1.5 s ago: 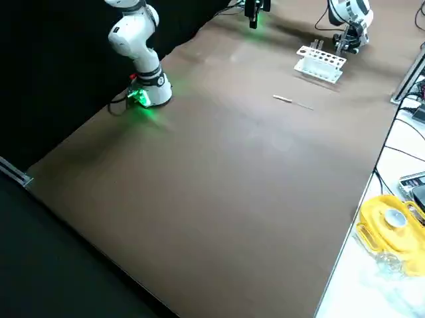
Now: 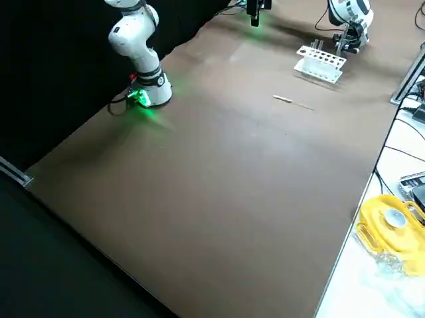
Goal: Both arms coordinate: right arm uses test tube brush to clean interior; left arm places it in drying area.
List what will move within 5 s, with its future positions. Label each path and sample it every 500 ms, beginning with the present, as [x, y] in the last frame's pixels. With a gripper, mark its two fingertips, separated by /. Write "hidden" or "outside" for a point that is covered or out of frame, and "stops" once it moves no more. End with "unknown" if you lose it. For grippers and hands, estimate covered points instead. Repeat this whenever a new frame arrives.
clear glass test tube: [341, 44] [344, 41] [346, 39] [347, 38] [349, 38] [349, 40] [349, 42] stops

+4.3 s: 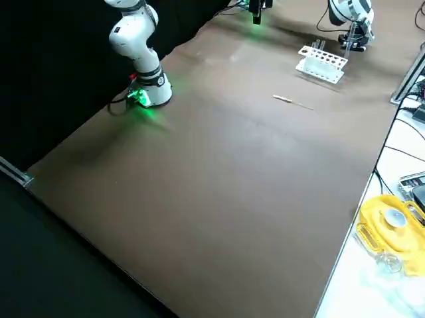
clear glass test tube: [349, 44] [348, 44] [348, 44] [348, 44] [347, 46] [346, 48] [344, 49] [343, 51] [344, 53] [344, 55] [345, 58]
right gripper: [345, 43]/[352, 46] [344, 43]/[352, 46] [344, 44]/[351, 46] [344, 44]/[351, 47] [342, 46]/[350, 49] [341, 48]/[349, 50] [340, 49]/[348, 52] [339, 51]/[347, 54] outside outside outside

